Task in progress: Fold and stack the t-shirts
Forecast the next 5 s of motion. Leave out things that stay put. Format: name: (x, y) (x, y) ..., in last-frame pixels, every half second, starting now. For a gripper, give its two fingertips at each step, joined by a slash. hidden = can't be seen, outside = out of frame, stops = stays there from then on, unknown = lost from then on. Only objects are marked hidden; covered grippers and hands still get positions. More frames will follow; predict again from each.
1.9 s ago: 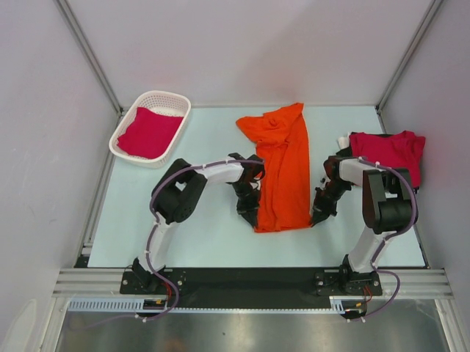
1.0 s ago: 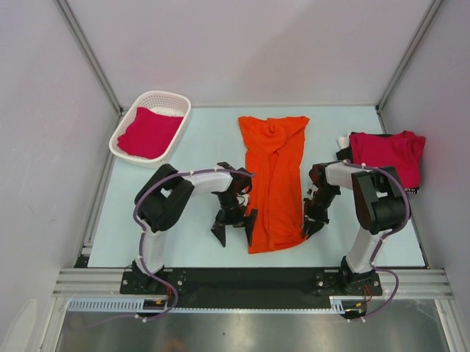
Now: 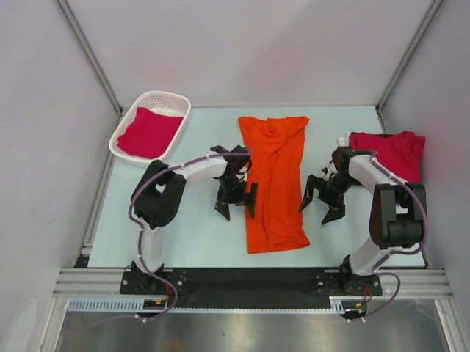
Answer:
robot's left gripper: (231, 220)/(253, 218) (232, 210)/(255, 209) (219, 192)/(243, 189) (207, 207)/(230, 204) (206, 206)/(230, 204) (205, 208)/(228, 206) (204, 208)/(228, 206) (203, 210)/(227, 208) (203, 210)/(227, 208) (205, 217)/(228, 215) (220, 242)/(239, 236)
robot's right gripper: (300, 211)/(321, 222) (284, 200)/(302, 206) (282, 219)/(296, 220) (264, 239)/(276, 238) (267, 244)/(267, 244) (259, 247)/(276, 245) (265, 249)/(267, 249) (262, 242)/(262, 242) (278, 249)/(278, 249) (271, 249)/(292, 247) (302, 243)/(322, 250)

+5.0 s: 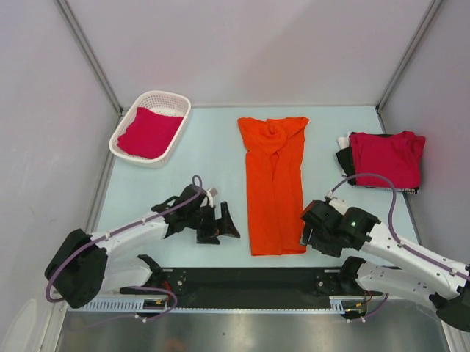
orange t-shirt: (275, 184) (275, 184) (275, 184) (275, 183) (275, 175) (274, 163) stops
robot's left gripper: (220, 242)/(239, 236) (249, 248)/(270, 244) (254, 248)/(269, 245) (258, 249)/(258, 249) (260, 230)/(260, 230) (254, 192)/(254, 192) (245, 191)/(267, 186) (253, 181)/(253, 181) (229, 186)/(253, 181) (228, 192)/(252, 188) (222, 193)/(245, 189)
robot's right gripper: (302, 243)/(322, 250) (306, 246)/(322, 254) (296, 243)/(307, 248) (297, 243)/(297, 243) (300, 221)/(300, 221) (293, 186)/(293, 186) (285, 177)/(297, 182) (285, 152)/(300, 157) (300, 179)/(300, 179) (282, 175)/(300, 183) (267, 171)/(286, 176)

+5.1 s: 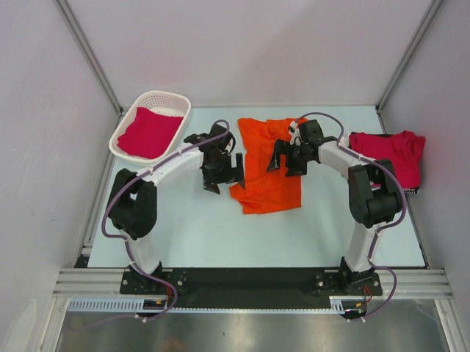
robot's left gripper: (220, 192)/(244, 187) (215, 190)/(239, 185) (214, 190)/(237, 184) (213, 192)/(236, 186) (212, 193)/(235, 187) (226, 189)/(247, 183) (245, 183)/(258, 178) (261, 175)/(261, 175) (244, 182)/(263, 176) (232, 179)/(254, 173) (233, 200)/(253, 193)
robot's right gripper: (268, 171)/(285, 175) (266, 170)/(278, 173) (273, 172)/(273, 172) (285, 157)/(285, 157) (292, 168)/(297, 169) (291, 161)/(311, 169) (294, 161)/(314, 170) (294, 166)/(314, 174) (297, 166)/(318, 175) (297, 186)/(318, 194) (291, 197)/(306, 208)

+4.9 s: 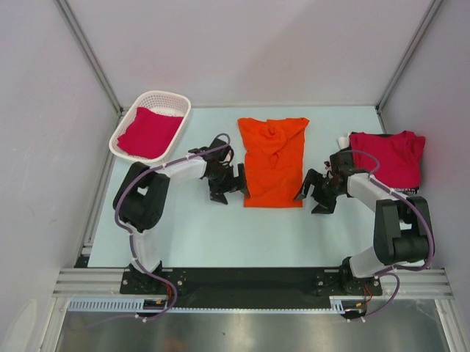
orange t-shirt: (273, 161) (273, 162) (274, 163) (275, 165) (273, 154) (272, 152) stops
robot's left gripper: (228, 203)/(249, 196) (251, 197)/(263, 193) (253, 203)/(253, 203) (253, 189)/(253, 189) (259, 159)/(259, 159) (257, 147)/(258, 146) (253, 144)/(267, 131) (241, 136)/(241, 136) (257, 163)/(257, 163) (247, 165)/(247, 165) (240, 164)/(240, 164)
robot's right gripper: (294, 200)/(312, 211) (290, 193)/(296, 197) (295, 202)/(295, 202) (295, 189)/(295, 189) (292, 157)/(292, 157) (291, 145)/(291, 145) (286, 131)/(300, 143) (305, 130)/(305, 130) (285, 157)/(285, 157) (266, 152)/(266, 152) (261, 133)/(261, 133)

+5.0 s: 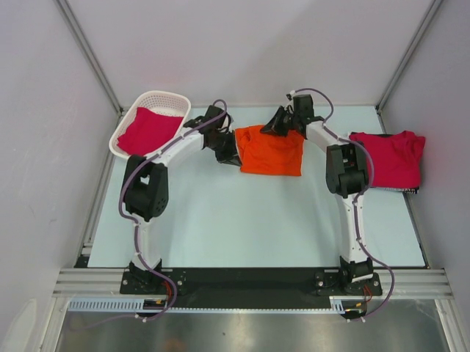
robot's left gripper: (241, 164)/(241, 164) (245, 155)/(245, 155) (256, 147)/(256, 147) (264, 142)/(264, 142) (248, 133)/(248, 133) (243, 135)/(243, 135) (223, 129)/(240, 118) (215, 163)/(233, 154) (249, 154)/(267, 148) (265, 171)/(283, 165) (259, 171)/(276, 166)
robot's right gripper: (261, 132)/(261, 132) (266, 132)/(266, 132) (286, 114)/(286, 114) (281, 136)/(281, 136) (284, 138)/(284, 138) (298, 140)/(298, 140) (306, 102)/(324, 113) (307, 156)/(322, 171) (318, 146)/(337, 159) (340, 174)/(365, 183) (347, 177)/(372, 187)

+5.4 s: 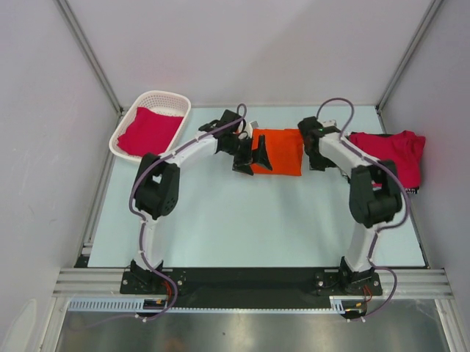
orange t-shirt: (272, 151) (272, 151) (272, 151) (272, 151) (272, 151) (272, 151) (272, 151) (272, 151) (273, 152) (267, 155) (253, 155)
stack of folded shirts with crimson top: (383, 161) (383, 161) (384, 161) (384, 161) (354, 163) (342, 163) stops
robot's left gripper: (254, 174)/(271, 169) (245, 176)/(263, 171) (245, 175)/(262, 170) (245, 175)/(262, 170) (244, 175)/(261, 170) (244, 175)/(261, 170) (227, 155)/(246, 149) (232, 157)/(250, 149) (249, 154)/(264, 146) (257, 157)/(257, 157) (228, 158)/(228, 158)
robot's right gripper: (326, 169)/(350, 167) (336, 164)/(355, 156) (348, 171)/(364, 162) (359, 171)/(359, 171) (329, 173)/(330, 173) (307, 178)/(325, 168) (298, 149)/(323, 149) (279, 135)/(301, 143) (292, 130)/(311, 140) (288, 132)/(306, 143) (268, 148)/(285, 159)

